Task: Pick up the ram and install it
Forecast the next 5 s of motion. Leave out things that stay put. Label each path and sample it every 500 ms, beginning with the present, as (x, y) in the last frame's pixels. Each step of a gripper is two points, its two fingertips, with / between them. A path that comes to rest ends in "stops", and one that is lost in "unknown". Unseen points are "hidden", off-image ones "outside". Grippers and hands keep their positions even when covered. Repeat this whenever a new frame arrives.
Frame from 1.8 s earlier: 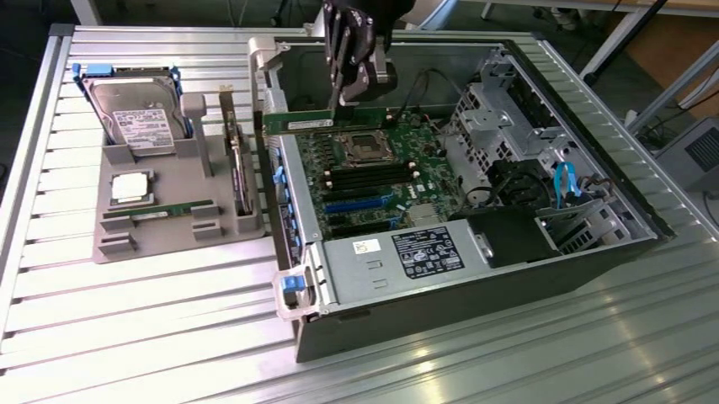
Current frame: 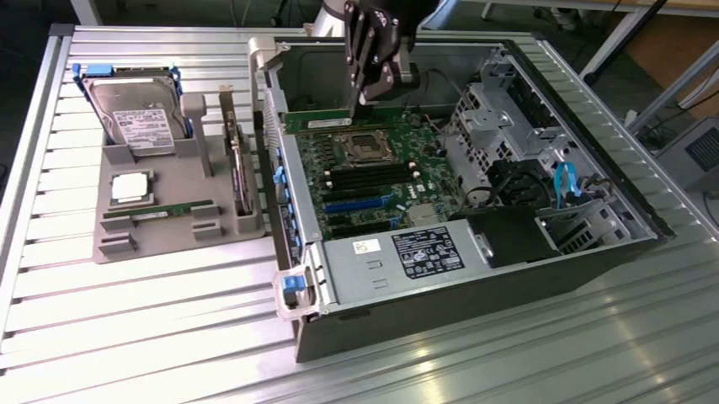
green RAM stick: (344, 119) (348, 119) (352, 118) (357, 118) (361, 118) (365, 118) (369, 117) (373, 117) (375, 117) (381, 117) (387, 116)
black robot gripper: (358, 118)/(357, 113) (362, 118)/(361, 113) (366, 117)/(365, 113) (370, 117)/(369, 113) (374, 117)/(373, 112) (379, 116)/(377, 112) (383, 116)/(382, 112) (387, 116)/(386, 111) (390, 116)/(389, 111) (394, 116)/(393, 111) (400, 115)/(399, 111)

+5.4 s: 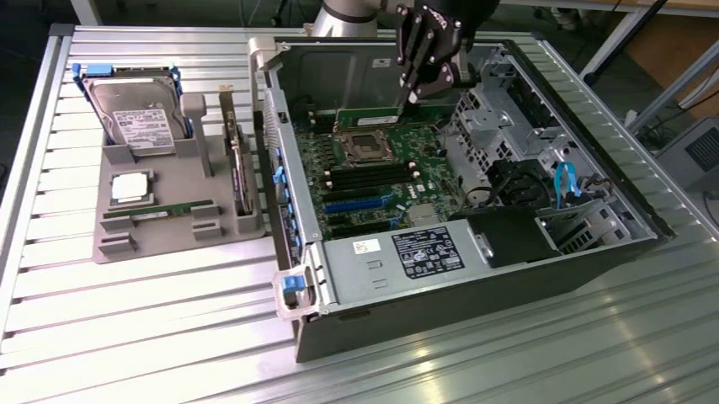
green RAM stick: (392, 116) (398, 116) (402, 116) (407, 116) (411, 115) (413, 113) (416, 110) (419, 108) (421, 105) (419, 99) (426, 95)
black robot gripper: (404, 114)/(403, 110) (412, 114)/(411, 110) (416, 114)/(415, 110) (421, 114)/(420, 110) (425, 114)/(424, 109) (428, 112)/(426, 107) (430, 109)/(429, 105) (432, 107)/(431, 102) (435, 104)/(434, 100) (433, 98)/(432, 93) (439, 94)/(438, 89)

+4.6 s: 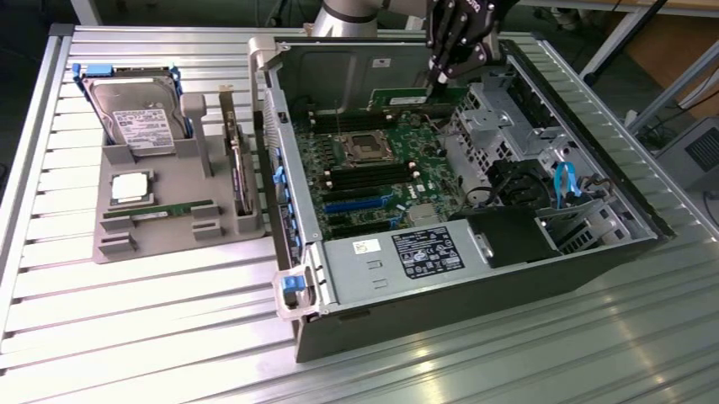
green RAM stick: (419, 98) (428, 94) (433, 93) (435, 93) (433, 94) (430, 96) (428, 98) (426, 100) (424, 102) stops
black robot gripper: (433, 97)/(431, 92) (441, 93)/(439, 89) (445, 92)/(444, 88) (447, 92)/(446, 88) (445, 93)/(444, 89) (442, 95)/(441, 90) (440, 97)/(439, 92) (439, 99)/(437, 95) (437, 101)/(436, 97) stops

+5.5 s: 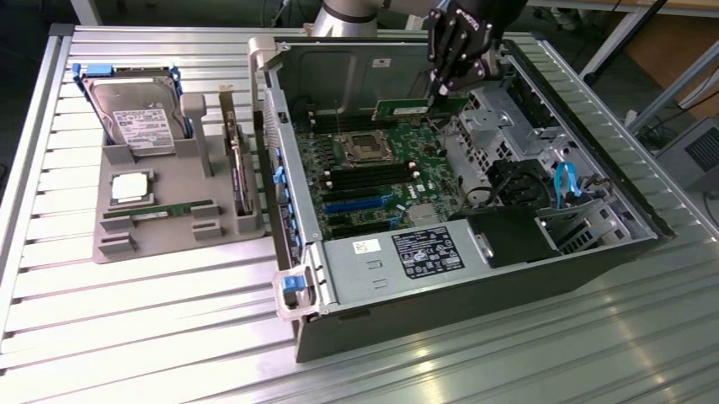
green RAM stick: (421, 108) (420, 109) (419, 111) (418, 112) (417, 114) (417, 116) (416, 117) (416, 119) stops
black robot gripper: (434, 107)/(433, 102) (433, 108)/(431, 104) (432, 110)/(431, 105) (431, 111)/(430, 107) (430, 113)/(429, 108) (429, 114)/(428, 110) (428, 116)/(427, 112) (427, 118)/(426, 113) stops

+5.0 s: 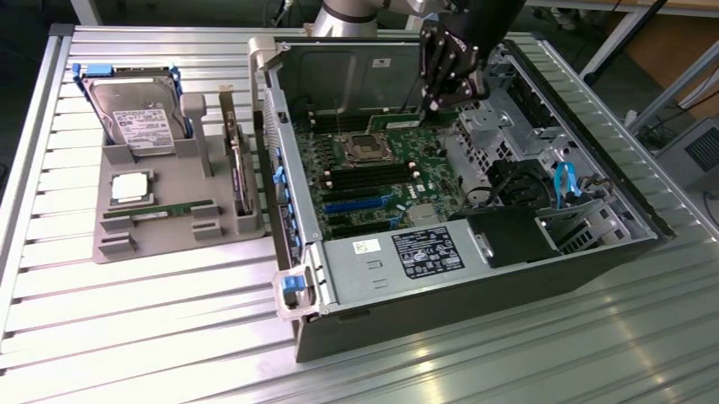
green RAM stick: (412, 122) (412, 124) (411, 125) (411, 126) (410, 128) (410, 129) (409, 132) (408, 134) (408, 136) (403, 141) (399, 147)
black robot gripper: (425, 121)/(424, 117) (424, 123)/(423, 118) (423, 124)/(422, 120) (423, 126)/(422, 121) (423, 127)/(422, 123) (422, 129)/(421, 125) (421, 131)/(420, 127) (421, 133)/(420, 128) (420, 135)/(419, 130) (415, 140)/(414, 136) (410, 146)/(409, 141)

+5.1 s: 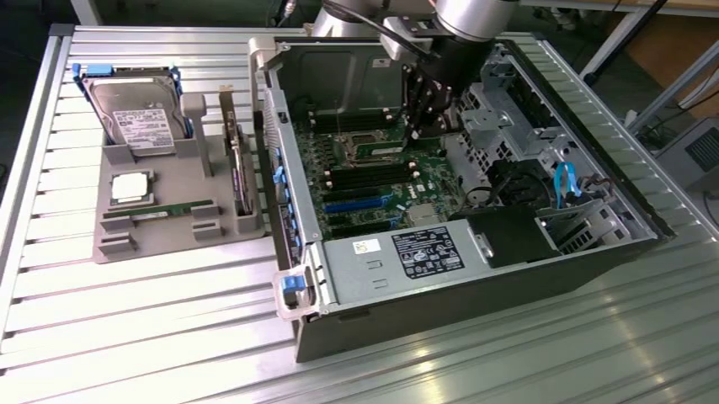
green RAM stick: (398, 148) (393, 153) (389, 159) (385, 164) (383, 167) (381, 169) (379, 171) stops
black robot gripper: (409, 147)/(408, 143) (405, 152)/(404, 148) (400, 158)/(399, 153) (396, 163)/(395, 158) (394, 165)/(393, 161) (392, 167)/(391, 163) (390, 169)/(389, 165) stops

